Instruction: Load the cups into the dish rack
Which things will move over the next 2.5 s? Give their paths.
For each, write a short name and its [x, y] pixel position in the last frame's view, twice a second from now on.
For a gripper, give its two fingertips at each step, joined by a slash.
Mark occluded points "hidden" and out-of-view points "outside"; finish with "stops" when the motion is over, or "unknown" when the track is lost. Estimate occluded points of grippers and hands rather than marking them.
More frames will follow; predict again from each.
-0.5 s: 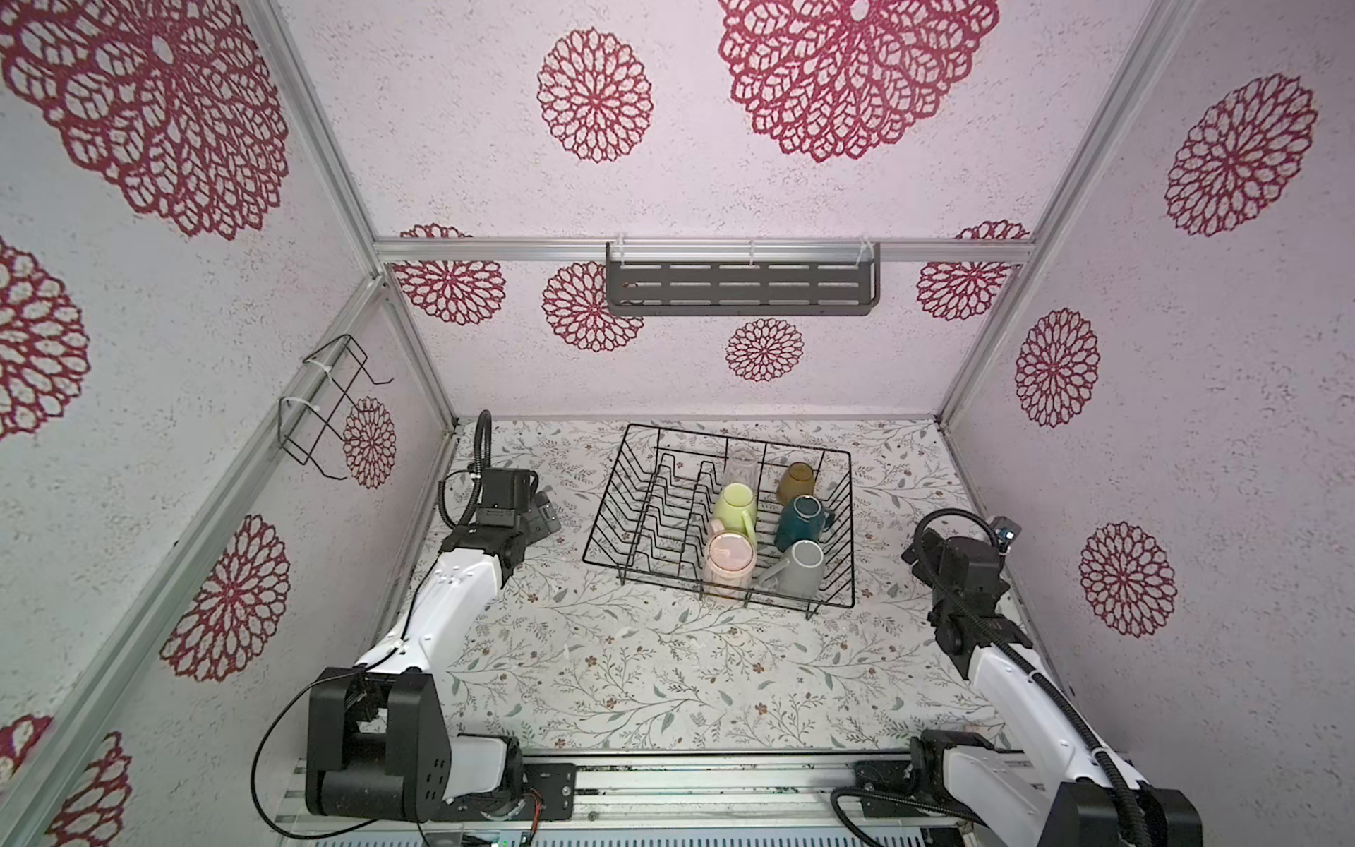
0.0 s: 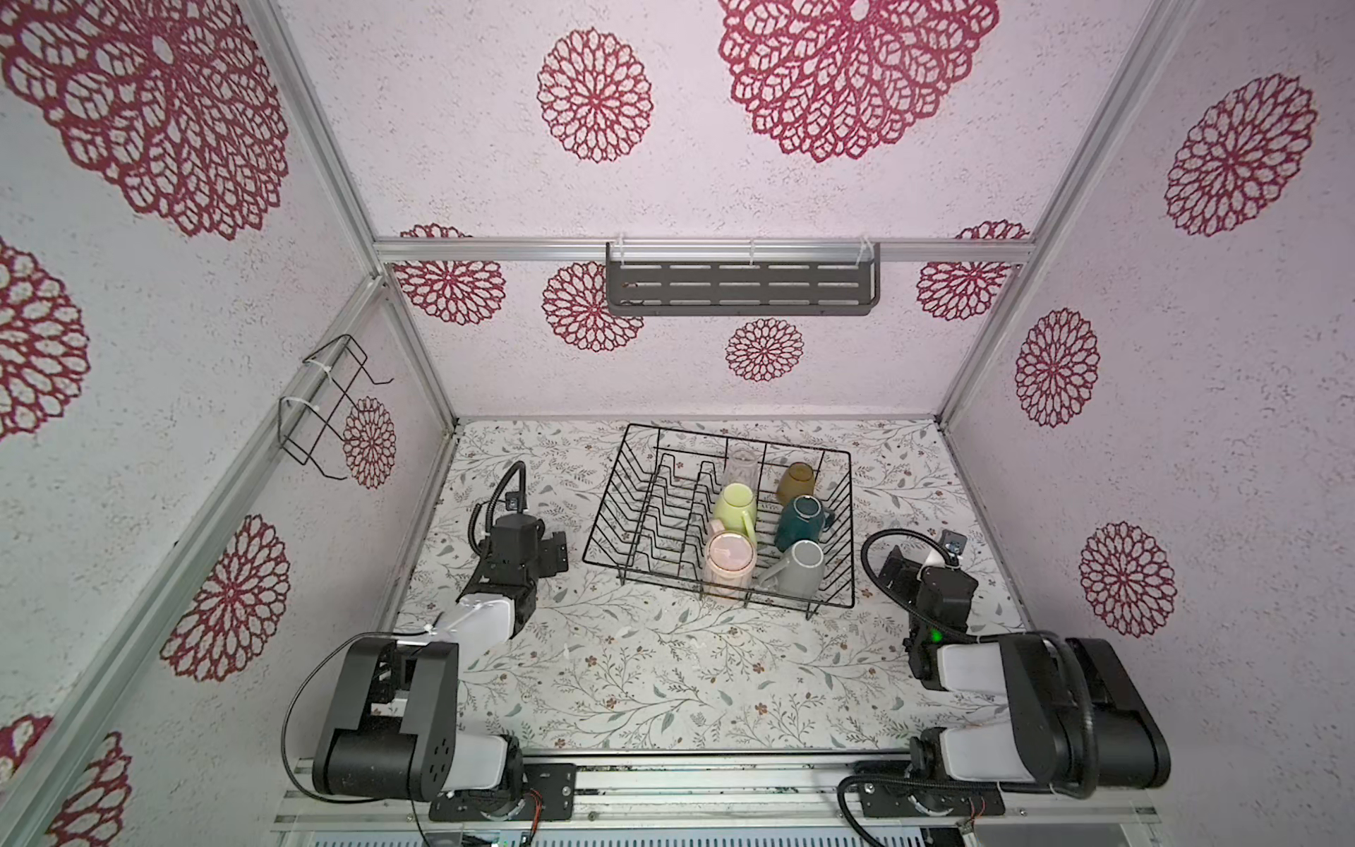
robot's left gripper: [501, 543]/[553, 537] [502, 522]/[553, 518] [478, 531]/[529, 524] stops
robot's right gripper: [896, 549]/[950, 567] [879, 538]/[933, 547] [874, 532]/[928, 540] stops

